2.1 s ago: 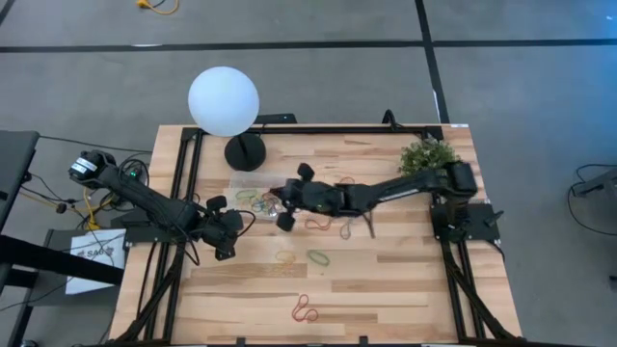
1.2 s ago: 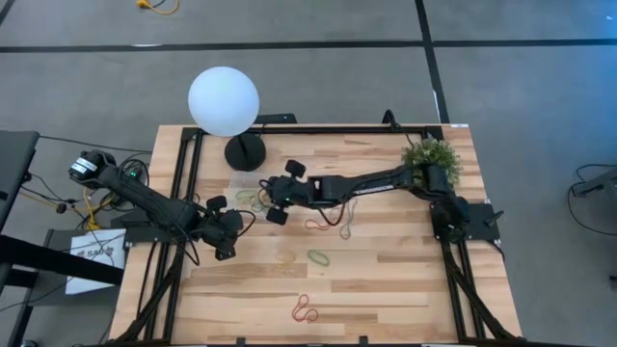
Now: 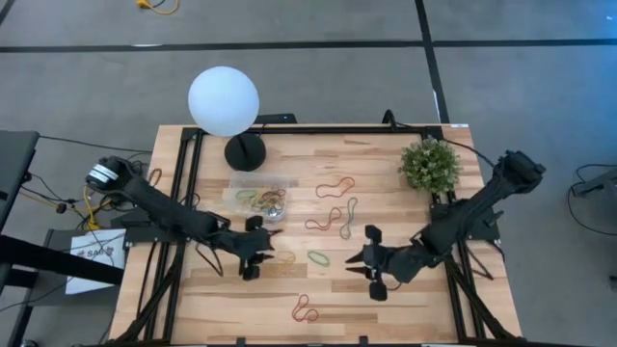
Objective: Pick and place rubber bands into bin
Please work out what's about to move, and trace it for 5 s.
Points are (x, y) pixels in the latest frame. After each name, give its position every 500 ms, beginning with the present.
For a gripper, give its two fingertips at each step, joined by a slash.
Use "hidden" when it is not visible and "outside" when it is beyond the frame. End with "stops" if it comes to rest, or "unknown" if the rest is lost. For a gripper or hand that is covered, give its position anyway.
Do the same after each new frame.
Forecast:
robot's left gripper: (274, 251)/(274, 257) (287, 254)/(287, 260) (291, 253)/(291, 256) (294, 260)/(294, 260) (291, 257)/(291, 257) (268, 213)/(268, 213) (259, 182)/(259, 182) (259, 180)/(259, 180) (263, 180)/(264, 184) (296, 193)/(297, 199) (328, 201)/(328, 206)

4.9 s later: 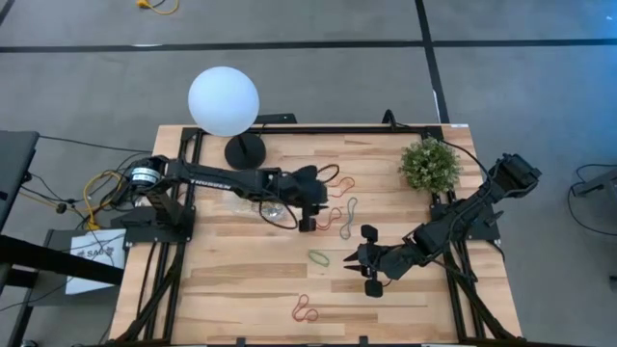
red rubber band: (323, 221) (323, 221) (323, 221) (323, 220) (325, 219) hidden (276, 199) stops
robot's left gripper: (327, 201)/(327, 206) (325, 237)/(324, 242) (328, 231)/(327, 236) (325, 223)/(325, 228) (324, 228)/(324, 230) (307, 215)/(307, 215) (264, 192)/(264, 192) (266, 197)/(266, 197) stops
robot's right gripper: (344, 267)/(344, 262) (345, 265)/(345, 260) (346, 265)/(345, 260) (346, 265)/(346, 259) (346, 265)/(346, 259) (346, 264)/(346, 259) (346, 264)/(346, 259) (342, 255)/(342, 249) (339, 223)/(341, 219) (348, 219)/(352, 213) (347, 212)/(352, 206)

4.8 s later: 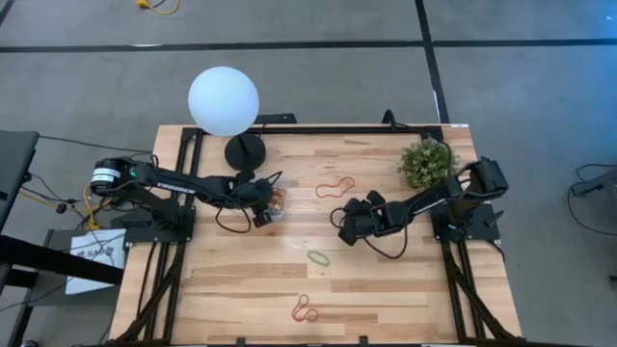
gray rubber band: hidden hidden (328, 221) (322, 225) (316, 229) (312, 232) (313, 232) (310, 237) (300, 250) (295, 258) (296, 258)
robot's left gripper: (266, 195)/(268, 201) (266, 195)/(268, 201) (290, 207)/(291, 214) (306, 218)/(305, 226) (309, 216)/(308, 224) (311, 211)/(310, 219) (312, 216)/(311, 225) (311, 214)/(311, 218) (310, 208)/(310, 208) (295, 248)/(295, 249) (301, 257)/(298, 264)
robot's right gripper: (347, 215)/(353, 208) (347, 210)/(348, 209) (328, 218)/(328, 217) (318, 224)/(318, 224) (314, 225)/(314, 225) (313, 226)/(313, 226) (312, 224)/(312, 224) (312, 226)/(312, 226) (313, 226)/(315, 220) stops

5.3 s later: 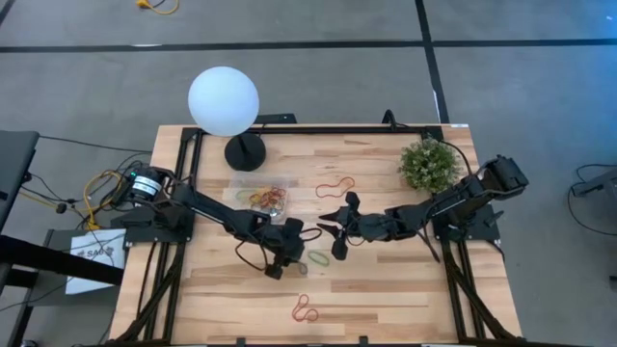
gray rubber band: (296, 258) (296, 258) hidden hidden hidden hidden (251, 195) stops
red rubber band: (335, 188) (335, 188) (335, 188) (335, 188) (335, 188) (335, 188) (335, 188) (324, 196) (309, 205) (294, 215) (292, 220)
robot's left gripper: (301, 254)/(298, 262) (301, 257)/(299, 263) (294, 244)/(293, 244) (263, 186)/(263, 186) (254, 184)/(255, 184) (254, 181)/(256, 187) (258, 168)/(261, 173) (260, 172)/(263, 178) (263, 184)/(266, 190) (280, 206)/(281, 213) (298, 214)/(298, 222)
robot's right gripper: (317, 224)/(319, 218) (316, 223)/(318, 218) (317, 224)/(319, 218) (318, 224)/(320, 219) (320, 225)/(322, 219) (322, 209)/(327, 200) (322, 199)/(327, 191) (317, 200)/(323, 193) (313, 202)/(313, 202) (298, 217)/(298, 217) (297, 225)/(297, 225)

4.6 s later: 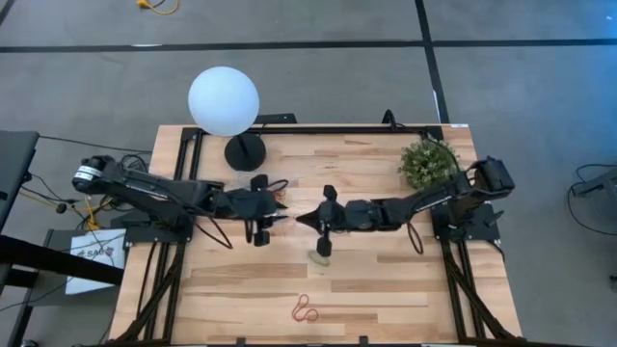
red rubber band: (291, 217) (292, 221) (293, 223) (293, 223) (293, 224) (291, 222) (288, 214) (284, 206) hidden hidden hidden
robot's left gripper: (286, 208)/(287, 215) (298, 215)/(298, 222) (299, 218)/(299, 223) (298, 221)/(298, 221) (294, 217)/(294, 219) (295, 216)/(295, 226) (300, 218)/(300, 222) (292, 208)/(292, 208) (265, 178)/(265, 178) (256, 181)/(256, 181) (254, 177)/(258, 184)
robot's right gripper: (297, 221)/(297, 221) (297, 225)/(297, 225) (297, 226)/(297, 226) (297, 226)/(297, 226) (297, 226)/(297, 226) (297, 224)/(297, 224) (297, 224)/(297, 224) (299, 225)/(300, 219) (301, 228)/(303, 217) (301, 227)/(303, 217) (312, 249)/(312, 239)

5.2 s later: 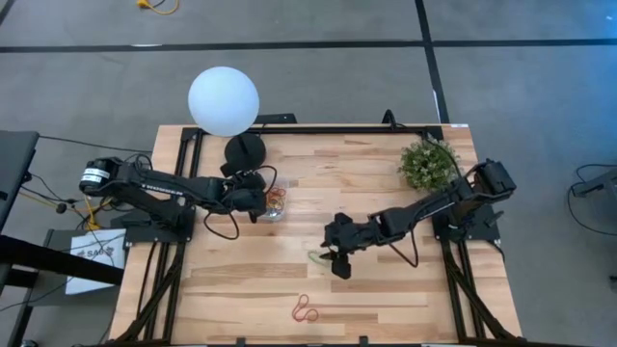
green rubber band: (318, 258) hidden hidden hidden hidden (274, 210) (273, 183) hidden hidden hidden hidden
robot's left gripper: (254, 177)/(259, 184) (256, 177)/(261, 185) (256, 178)/(260, 185) (256, 177)/(261, 185) (262, 177)/(264, 181) (245, 165)/(245, 166) (234, 168)/(234, 169) stops
robot's right gripper: (320, 257)/(321, 247) (320, 258)/(322, 248) (318, 256)/(320, 247) (318, 257)/(318, 253) (311, 246)/(311, 246) (272, 204)/(272, 204) (274, 180)/(274, 180) (276, 188)/(276, 187) (277, 194)/(277, 194) (272, 198)/(272, 198) (270, 199)/(272, 194)

